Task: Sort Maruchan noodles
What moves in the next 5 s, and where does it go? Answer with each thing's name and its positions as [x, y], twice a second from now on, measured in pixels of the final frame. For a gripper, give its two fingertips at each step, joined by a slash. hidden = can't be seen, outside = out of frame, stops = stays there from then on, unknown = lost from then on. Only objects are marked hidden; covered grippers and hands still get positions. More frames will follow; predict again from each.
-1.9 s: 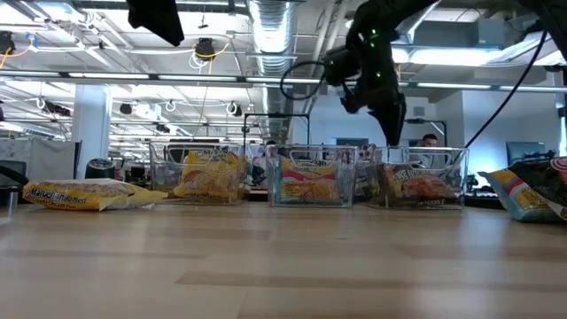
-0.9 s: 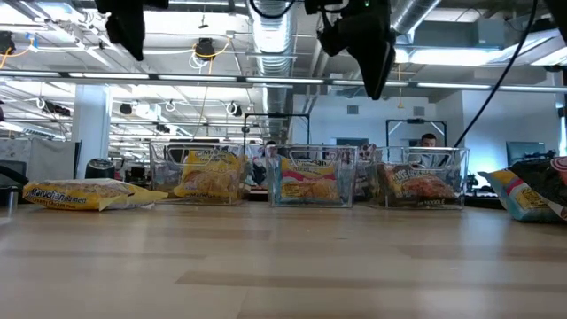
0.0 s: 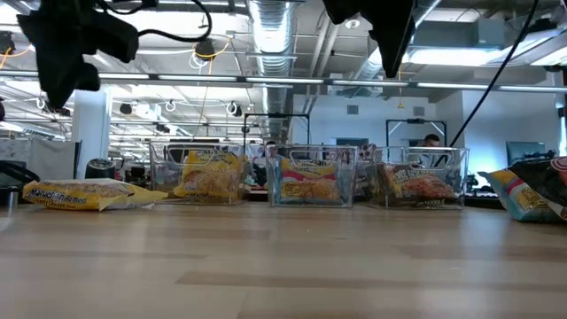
yellow Maruchan ramen packet: [91, 194] [91, 194] [91, 194] [91, 194] [91, 194] [107, 193] [114, 193] [122, 184] [133, 191] [138, 195] [142, 195]
robot's left gripper: [59, 103]/[51, 88] [67, 115]/[66, 106] [75, 150]/[73, 146] [91, 154]/[86, 150] [101, 169]/[101, 168] [98, 191]/[101, 192] [99, 195]/[99, 195] [121, 167]/[121, 167] [146, 127]/[146, 127] [147, 99]/[147, 99] [156, 108]/[152, 90]
robot's right gripper: [392, 74]/[395, 80] [395, 67]/[397, 75] [380, 65]/[384, 74] [374, 65]/[379, 74] [365, 64]/[371, 74] [365, 63]/[371, 74] [362, 63]/[369, 74] [356, 61]/[363, 73] stops

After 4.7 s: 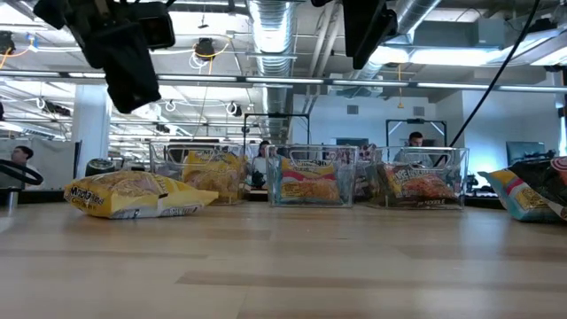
yellow Maruchan ramen packet: [138, 195] [144, 196] [150, 196] [154, 196] [156, 194] [167, 161] [183, 108] [185, 107] [169, 192] stops
robot's left gripper: [157, 94]/[156, 89] [146, 127]/[142, 109] [137, 168]/[131, 158] [134, 208]/[128, 209] [140, 205]/[140, 205] [169, 133]/[169, 133] [181, 83]/[181, 83] [184, 83]/[184, 83] [184, 83]/[184, 83] [199, 76]/[198, 72] [220, 49]/[222, 28]
robot's right gripper: [352, 60]/[359, 72] [352, 60]/[359, 72] [351, 61]/[358, 72] [346, 59]/[354, 71] [343, 58]/[352, 71] [340, 58]/[348, 71] stops

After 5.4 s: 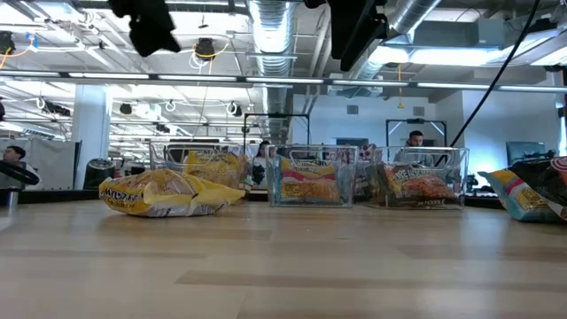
yellow Maruchan ramen packet: [169, 193] [169, 193] [169, 193] [180, 195] [187, 194] [193, 174] [199, 142] [205, 109] [207, 125] [200, 162] [200, 174]
robot's left gripper: [182, 48]/[176, 29] [165, 98]/[154, 86] [163, 159]/[153, 153] [176, 198]/[172, 202] [172, 204]/[172, 204] [176, 158]/[176, 158] [195, 86]/[195, 86] [205, 63]/[205, 63] [213, 106]/[213, 106] [212, 153]/[212, 153] [222, 161]/[222, 161]
robot's right gripper: [338, 62]/[347, 73] [335, 61]/[344, 73] [336, 61]/[345, 73] [336, 61]/[345, 73] [332, 60]/[342, 72] [330, 62]/[340, 73] [327, 73]/[338, 81] [326, 87]/[338, 93] [329, 100]/[341, 104] [335, 104]/[345, 107] [335, 104]/[345, 107]

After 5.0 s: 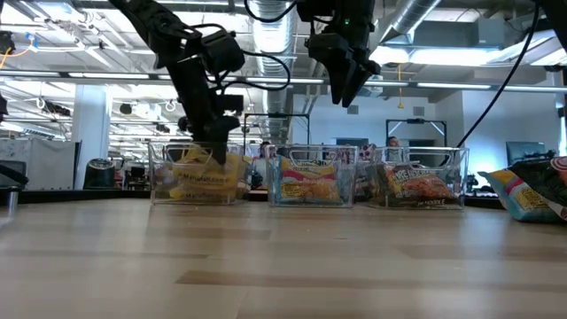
robot's left gripper: [222, 161]/[222, 161] [218, 165]/[223, 166] [213, 163]/[217, 163] [224, 128]/[228, 126] [211, 79]/[215, 75] [189, 59]/[192, 54] [180, 63]/[182, 58] stops
robot's right gripper: [335, 104]/[345, 107] [335, 104]/[345, 107] [339, 105]/[347, 108] [370, 103]/[375, 106] [388, 80]/[390, 88] [523, 80]/[508, 92] outside outside/[514, 9] [558, 35]/[545, 56] outside outside

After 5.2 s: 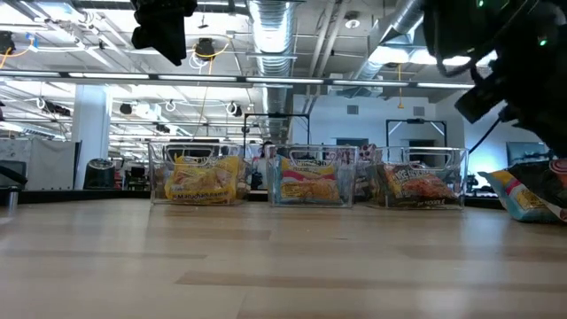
black fire noodle packet: [551, 186] [555, 185] [541, 143] [474, 106] [426, 117] [418, 148] [417, 166] stops
robot's left gripper: [180, 64]/[184, 58] [180, 64]/[184, 58] [180, 64]/[184, 58] [180, 64]/[184, 58] [178, 66]/[182, 61] [179, 66]/[182, 61] [174, 67]/[177, 63] [172, 67]/[175, 63] [170, 67]/[173, 62] [143, 43]/[143, 31] [85, 6]/outside
robot's right gripper: outside outside outside [454, 78]/[455, 78] [409, 99]/[409, 99] [411, 132]/[411, 132] [412, 156]/[412, 155] [416, 156]/[414, 153] [389, 116]/[390, 114] [389, 77]/[392, 79] [396, 49]/[400, 54]

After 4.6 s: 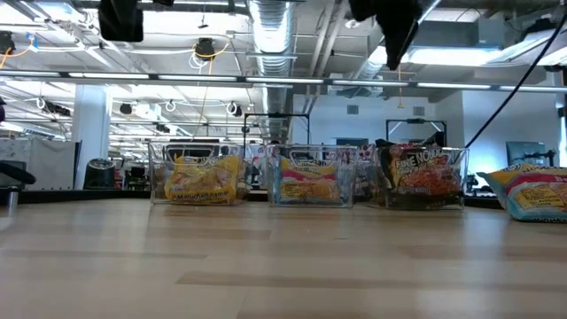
blue and yellow beef noodle packet: hidden hidden hidden hidden hidden hidden hidden hidden hidden [48, 163] [128, 166]
robot's left gripper: [131, 38]/[130, 25] [77, 2]/outside outside outside outside outside outside outside outside outside [141, 113]/[141, 113]
robot's right gripper: [391, 69]/[394, 72] [397, 47]/[400, 52] [412, 22]/[415, 34] outside/[441, 8] outside outside outside outside outside outside/[409, 1] outside/[392, 16]

